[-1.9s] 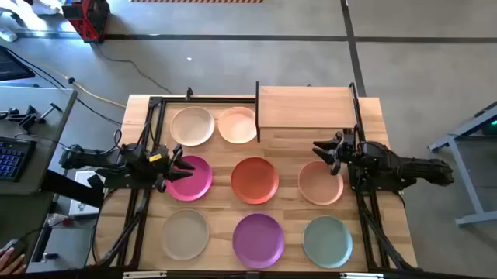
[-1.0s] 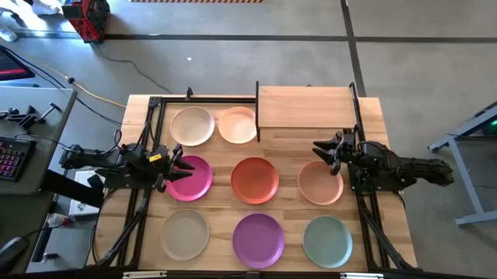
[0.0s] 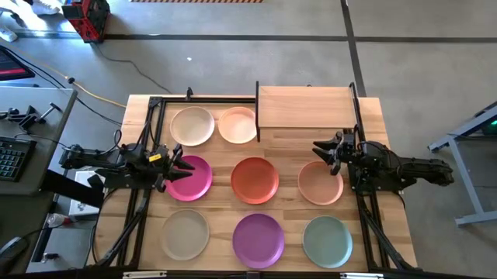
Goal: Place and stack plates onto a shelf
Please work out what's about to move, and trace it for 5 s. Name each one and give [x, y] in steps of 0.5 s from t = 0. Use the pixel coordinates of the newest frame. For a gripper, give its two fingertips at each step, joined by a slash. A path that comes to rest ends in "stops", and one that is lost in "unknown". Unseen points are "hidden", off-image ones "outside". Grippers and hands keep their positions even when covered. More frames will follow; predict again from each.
robot's left gripper: [195, 170]/[193, 175] [195, 170]/[193, 175] [195, 161]/[194, 165] [195, 159]/[193, 161] [194, 152]/[192, 154] [189, 138]/[188, 140] [163, 112]/[161, 114] [165, 105]/[166, 108] [191, 122]/[192, 125] [201, 132]/[202, 136] [204, 141]/[204, 145]
robot's right gripper: [312, 149]/[313, 144] [312, 149]/[313, 144] [312, 149]/[313, 144] [312, 148]/[313, 143] [313, 147]/[314, 142] [323, 139]/[323, 133] [348, 120]/[348, 112] [325, 132]/[327, 127] [311, 156]/[316, 153] [304, 171]/[310, 168] [299, 186]/[305, 183]

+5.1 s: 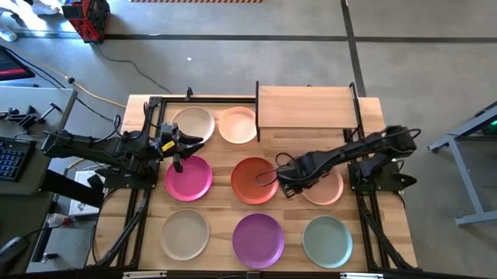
salmon pink plate: [321, 183] [321, 183] [321, 183] [321, 183] [318, 181] [310, 173] [307, 160] [311, 137] [316, 114] [327, 103] [330, 103]
robot's right gripper: [298, 188]/[304, 184] [297, 191]/[303, 187] [295, 188]/[301, 185] [298, 189]/[301, 187] [298, 192]/[298, 192] [294, 185]/[294, 185] [290, 171]/[290, 171] [284, 139]/[284, 139] [296, 117]/[296, 117] [319, 121]/[319, 121] [322, 120]/[322, 120]

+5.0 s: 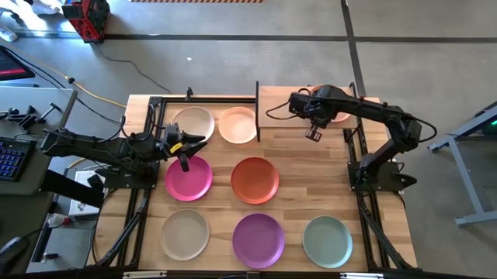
robot's left gripper: [206, 139]/[207, 143] [206, 139]/[207, 143] [206, 139]/[207, 143] [206, 139]/[207, 143] [206, 141]/[207, 146] [202, 148]/[204, 152] [203, 145]/[204, 149] [209, 125]/[210, 130] [222, 123]/[222, 128] [227, 132]/[226, 137] [226, 139]/[226, 143]
robot's right gripper: [322, 120]/[322, 120] [322, 122]/[322, 122] [321, 121]/[321, 121] [319, 121]/[322, 117] [300, 129]/[303, 126] [279, 154]/[282, 151] [267, 163]/[270, 159] stops

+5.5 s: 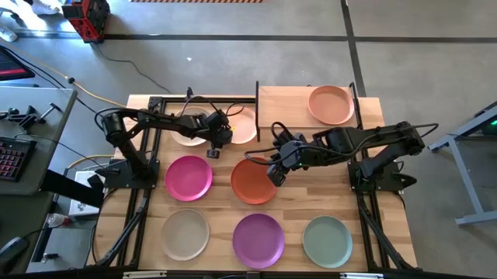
light peach plate: [238, 125] [232, 123] [232, 123] [222, 107] [214, 108] [215, 122] [218, 127] [220, 127] [221, 127] [222, 128] [226, 130]
robot's left gripper: [227, 139]/[226, 144] [227, 141]/[227, 143] [228, 142]/[228, 143] [221, 128]/[221, 128] [208, 131]/[208, 131] [206, 146]/[206, 146] [208, 148]/[208, 148] [212, 148]/[212, 148] stops
robot's right gripper: [268, 162]/[271, 158] [268, 162]/[271, 158] [268, 162]/[271, 158] [267, 160]/[271, 156] [264, 152]/[268, 149] [246, 139]/[253, 135] [245, 128]/[251, 125] [244, 125]/[250, 123] [247, 124]/[247, 123] [247, 124]/[247, 124] [251, 125]/[251, 125]

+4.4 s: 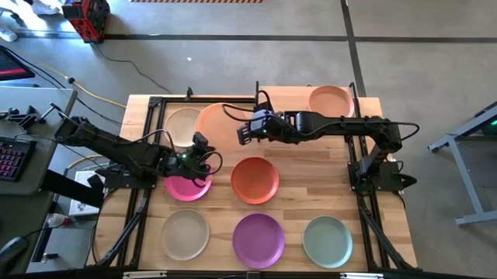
light peach plate: [221, 128] [224, 130] [237, 128] [260, 112] [297, 99] [309, 99] [321, 98] [330, 97] [328, 97] [330, 99] [330, 102]
robot's left gripper: [215, 148]/[214, 150] [215, 146]/[214, 152] [215, 147]/[215, 153] [212, 132]/[213, 138] [205, 112]/[207, 118] [195, 96]/[198, 101] stops
robot's right gripper: [247, 124]/[247, 124] [249, 125]/[249, 125] [260, 120]/[260, 120] [283, 103]/[283, 103] [319, 92]/[319, 92] [335, 90]/[335, 90] [341, 101]/[341, 101] [351, 109]/[351, 109] [347, 109]/[347, 109] [348, 111]/[348, 111] [349, 113]/[349, 113]

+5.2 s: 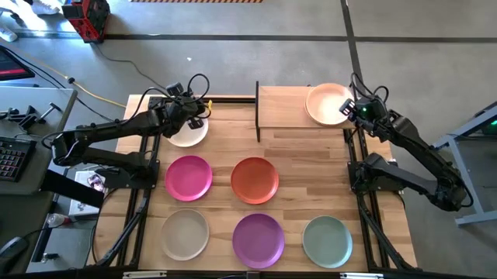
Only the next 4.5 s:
robot's left gripper: [193, 93]/[196, 98] [193, 93]/[196, 98] [193, 93]/[196, 98] [193, 93]/[197, 99] [194, 94]/[198, 99] [199, 110]/[202, 115] [197, 151]/[199, 156] [189, 192]/[189, 198] [177, 208]/[178, 214] [174, 211]/[176, 217]
robot's right gripper: [350, 113]/[350, 113] [346, 113]/[349, 115] [341, 115]/[344, 118] [334, 114]/[336, 116] [331, 118]/[334, 120] [320, 103]/[322, 104] [311, 110]/[312, 110] [305, 124]/[306, 123] [304, 135]/[305, 134] [303, 139]/[304, 138]

